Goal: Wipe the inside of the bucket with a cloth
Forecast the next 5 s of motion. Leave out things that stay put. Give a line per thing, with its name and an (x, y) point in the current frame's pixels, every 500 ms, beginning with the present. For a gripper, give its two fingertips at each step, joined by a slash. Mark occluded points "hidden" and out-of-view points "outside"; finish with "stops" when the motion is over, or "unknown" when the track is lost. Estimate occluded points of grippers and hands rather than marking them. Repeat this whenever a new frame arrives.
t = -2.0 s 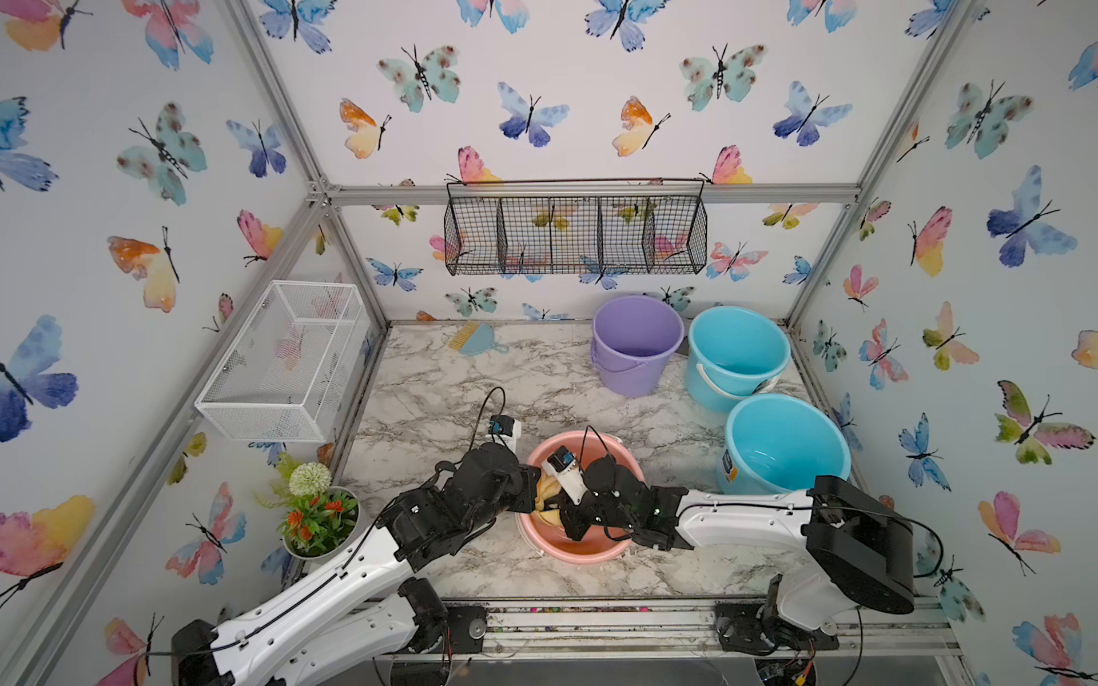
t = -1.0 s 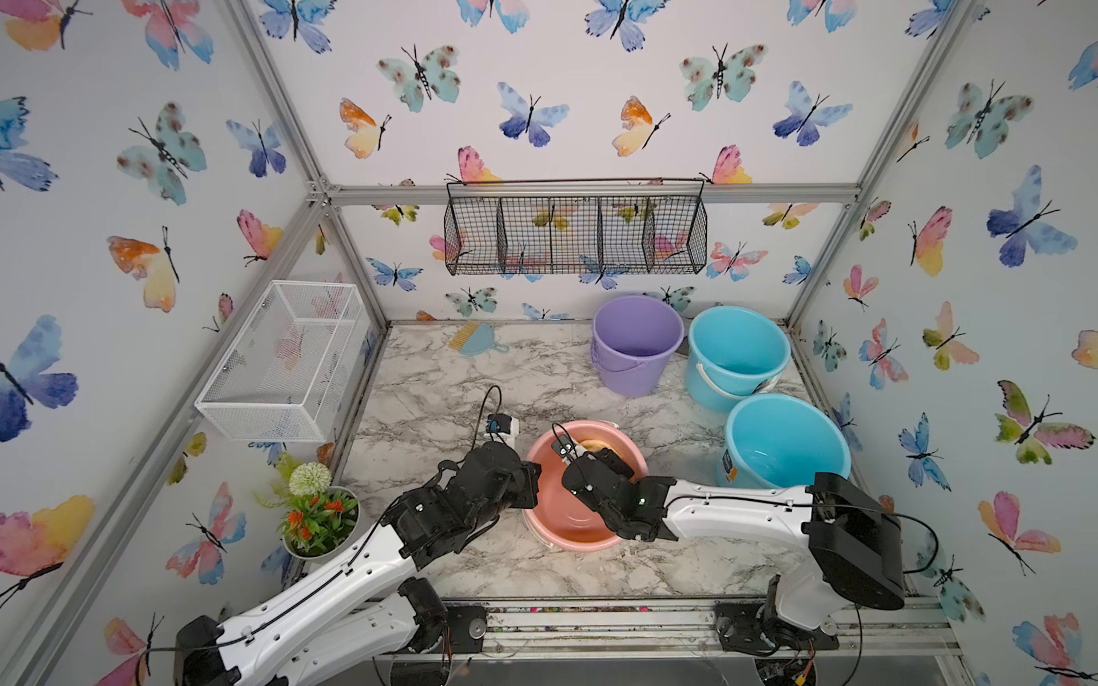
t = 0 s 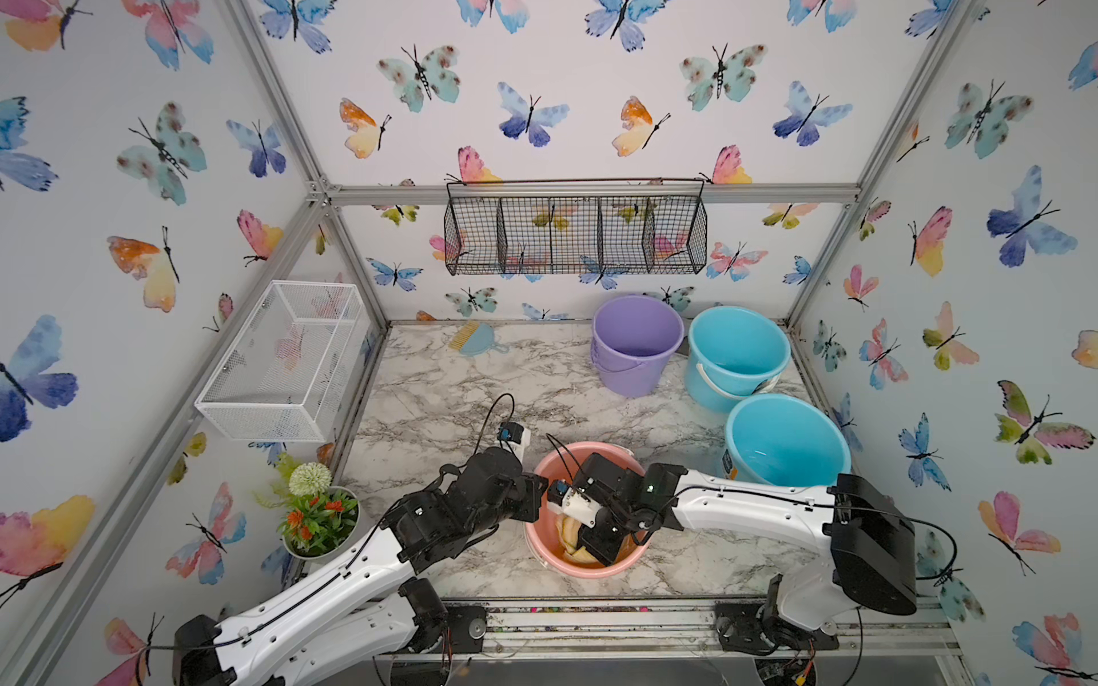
pink bucket: (588, 508) (583, 503) (578, 498) (578, 494) (588, 500) (589, 497) (586, 476) (566, 443) (546, 408) (534, 375) (535, 374)
yellow cloth: (582, 537) (564, 508) (554, 490) hidden hidden (593, 528) (602, 504) (639, 465) (665, 438) (627, 484) (606, 514)
robot's left gripper: (539, 481)/(544, 481) (535, 477)/(540, 478) (531, 472)/(536, 472) (530, 473)/(536, 473) (536, 476)/(542, 476) (535, 477)/(540, 477) (539, 459)/(544, 459) (528, 446)/(533, 446) (500, 388)/(504, 387) (489, 360)/(493, 359) (482, 363)/(503, 355)
robot's right gripper: (579, 552)/(580, 549) (554, 532)/(556, 530) (547, 476)/(549, 474) (586, 480)/(588, 479) (603, 520)/(604, 518) (577, 540)/(578, 538) (579, 488)/(580, 486) (634, 426)/(636, 424) (671, 434)/(673, 433) (624, 482)/(626, 481) (600, 503)/(603, 501)

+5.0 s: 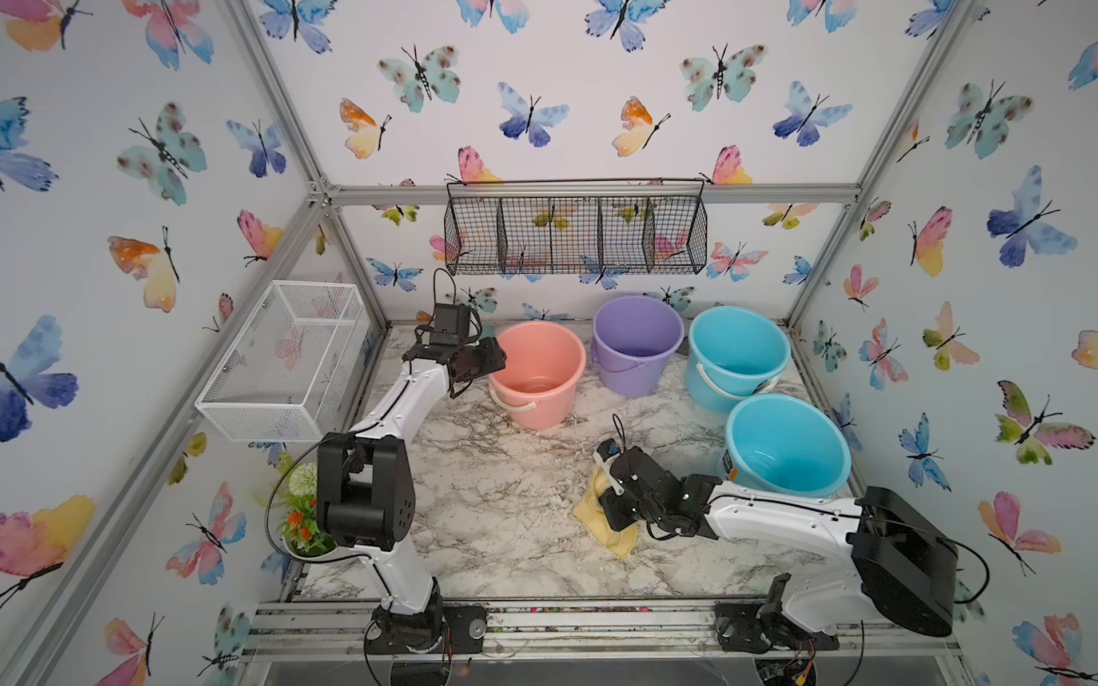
yellow cloth: (606, 514) (603, 508) (600, 489) (601, 492) (604, 503) (607, 506) (625, 506) (641, 496) stops
robot's left gripper: (482, 362)/(503, 355) (468, 351)/(499, 341) (467, 354)/(498, 345) (535, 417)/(553, 417) (568, 496)/(576, 495) (595, 509)/(596, 509) (597, 517)/(598, 517) (591, 513)/(591, 513) (585, 497)/(592, 498) (578, 473)/(587, 473) (544, 437)/(553, 436)
robot's right gripper: (601, 502)/(603, 500) (578, 505)/(612, 486) (581, 470)/(614, 455) (611, 517)/(633, 510) (609, 517)/(629, 513) (603, 519)/(622, 515) (606, 500)/(634, 495) (653, 437)/(680, 436) (703, 434)/(731, 435) (724, 449)/(735, 448) (725, 433)/(731, 433)

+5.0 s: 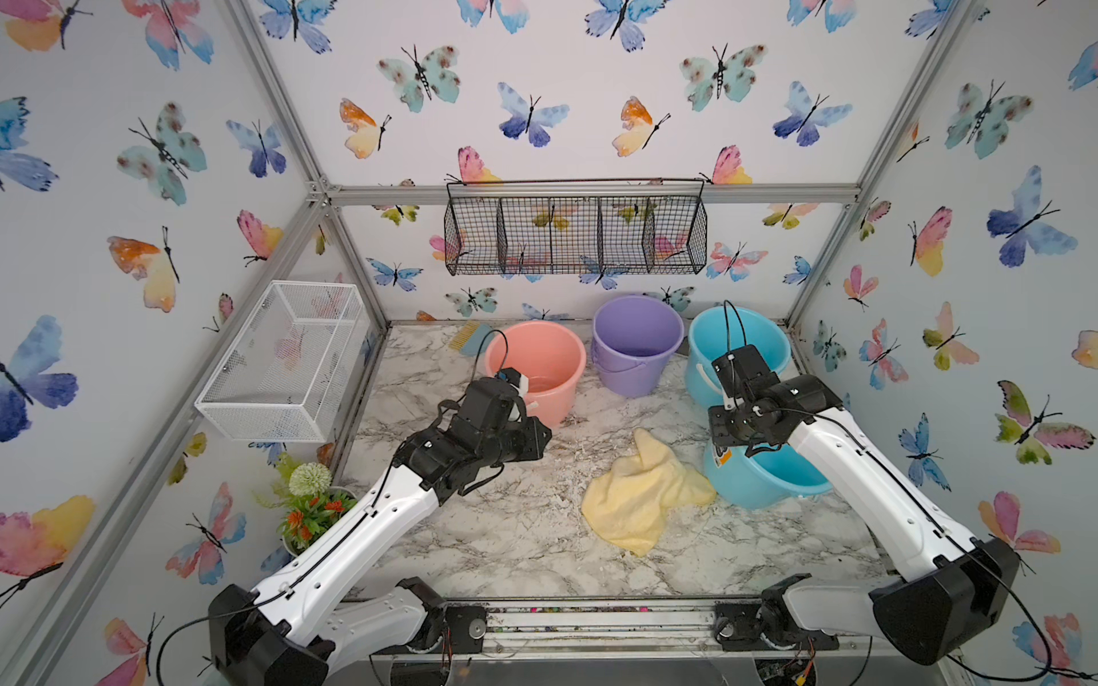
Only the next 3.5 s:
pink bucket: (535, 374) (535, 374) (532, 372) (518, 366) stops
blue bucket with sticker: (769, 444) (669, 422) (607, 406) (599, 404) stops
robot's left gripper: (540, 433)/(549, 433) (495, 423)/(504, 421) (483, 426)/(492, 424) (481, 432)/(490, 430) (480, 432)/(490, 430) (422, 442)/(467, 426) (384, 454)/(427, 429) (385, 453)/(429, 435)
robot's right gripper: (724, 431)/(729, 430) (625, 420)/(631, 418) (565, 412)/(569, 409) (551, 418)/(555, 414) (543, 411)/(564, 395) (639, 383)/(686, 370) (729, 422)/(775, 426) (736, 425)/(782, 431)

